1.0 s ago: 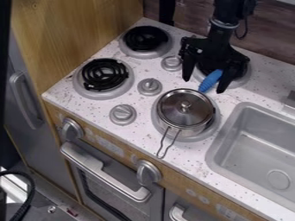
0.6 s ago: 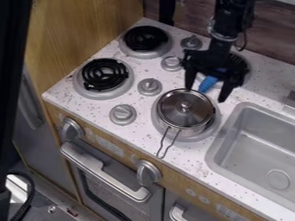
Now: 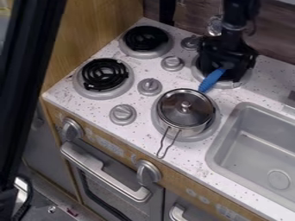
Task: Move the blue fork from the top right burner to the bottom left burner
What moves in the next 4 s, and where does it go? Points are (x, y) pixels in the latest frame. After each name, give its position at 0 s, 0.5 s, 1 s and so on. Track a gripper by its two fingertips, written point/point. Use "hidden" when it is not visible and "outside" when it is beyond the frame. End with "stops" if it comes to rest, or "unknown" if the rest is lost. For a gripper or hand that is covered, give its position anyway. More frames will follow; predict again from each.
blue-handled fork: (218, 72) (218, 72) (218, 72) (218, 72) (219, 73) (211, 47) (153, 42) (110, 56) (106, 69)
black robot gripper: (206, 75)/(236, 82) (190, 77)/(217, 85) (191, 82)/(216, 90) (191, 87)/(215, 95) (196, 92)/(210, 96) (190, 68)/(204, 74) (134, 64)/(149, 67) (91, 78)/(108, 80) (88, 89)/(103, 90)

